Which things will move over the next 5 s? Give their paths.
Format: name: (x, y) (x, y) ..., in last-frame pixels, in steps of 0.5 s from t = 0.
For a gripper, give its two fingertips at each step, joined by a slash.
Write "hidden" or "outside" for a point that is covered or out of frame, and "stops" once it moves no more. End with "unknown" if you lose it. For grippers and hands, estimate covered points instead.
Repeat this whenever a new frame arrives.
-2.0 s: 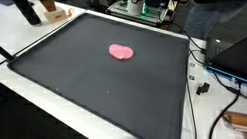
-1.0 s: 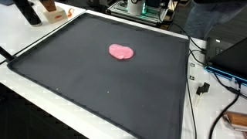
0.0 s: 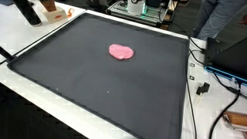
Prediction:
teal measuring scoop: hidden hidden hidden hidden hidden (134, 4) (132, 12) (128, 21) (124, 31) (120, 39) (118, 42)
gripper: outside outside outside outside outside outside (118, 2)/outside (111, 17)/(116, 10) (109, 27)/(114, 21) (108, 30)/(112, 25) (107, 32)/(111, 27)

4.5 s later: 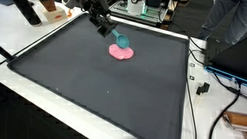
teal measuring scoop: (120, 39) (119, 42) (120, 43) (123, 40) (131, 35) (134, 34) (130, 36) (125, 36) (122, 35) (120, 30) (121, 28)
gripper: (108, 30)/(112, 24) (107, 32)/(111, 27) (108, 33)/(113, 28) (110, 28)/(116, 23) (118, 21)/(126, 16) (127, 18)/(137, 17) (126, 19)/(138, 20) (124, 18)/(135, 21) (123, 18)/(134, 21) (126, 12)/(135, 19) (132, 13)/(139, 22)

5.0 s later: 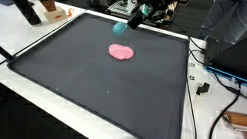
teal measuring scoop: (121, 28) (117, 31) (115, 33) (112, 33) (111, 33) (109, 34) (108, 36) (105, 37) (105, 39) (110, 37) (115, 34)
gripper: (132, 13)/(139, 22) (130, 21)/(135, 30) (129, 25)/(132, 35) (128, 26)/(130, 36) (126, 27)/(128, 37) (125, 27)/(127, 37) (123, 29)/(126, 38) (119, 29)/(123, 39) (117, 28)/(123, 38) (119, 25)/(126, 34) (120, 19)/(129, 26)

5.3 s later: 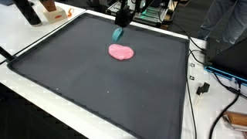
teal measuring scoop: (119, 33) (121, 29) (124, 24) (127, 26) (133, 30) (128, 34) (124, 39) (124, 44) (123, 46) stops
gripper: (121, 14)/(131, 20) (123, 5)/(133, 9) outside/(135, 4) (125, 3)/(136, 5) (123, 12)/(134, 9) (117, 20)/(125, 15) (112, 29)/(118, 25) (113, 34)/(118, 30) (113, 35)/(118, 32) stops

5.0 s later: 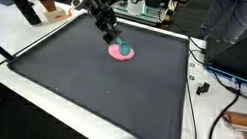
teal measuring scoop: (123, 47) (123, 47) (123, 47) (123, 47) (123, 44) (122, 38) (121, 31) (117, 23) (114, 20) (112, 18) (109, 19)
gripper: (112, 36)/(117, 33) (111, 36)/(116, 33) (112, 36)/(117, 33) (112, 37)/(117, 33) (113, 36)/(118, 33) (113, 30)/(119, 26) (111, 10)/(120, 7) outside/(121, 0) outside outside outside/(123, 6)

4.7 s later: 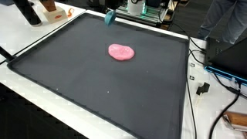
teal measuring scoop: (111, 17) (107, 21) (102, 26) (98, 31) (96, 33) (95, 35) (97, 36) (98, 37) (98, 36) (99, 34) (100, 34)
gripper: outside/(121, 2) (116, 3)/(123, 12) (112, 16)/(117, 26) (108, 22)/(111, 32) (105, 26)/(107, 36) (104, 30)/(106, 39) (106, 31)/(107, 41) (107, 32)/(109, 41) (107, 31)/(109, 40) (108, 29)/(110, 38) (109, 29)/(112, 38)

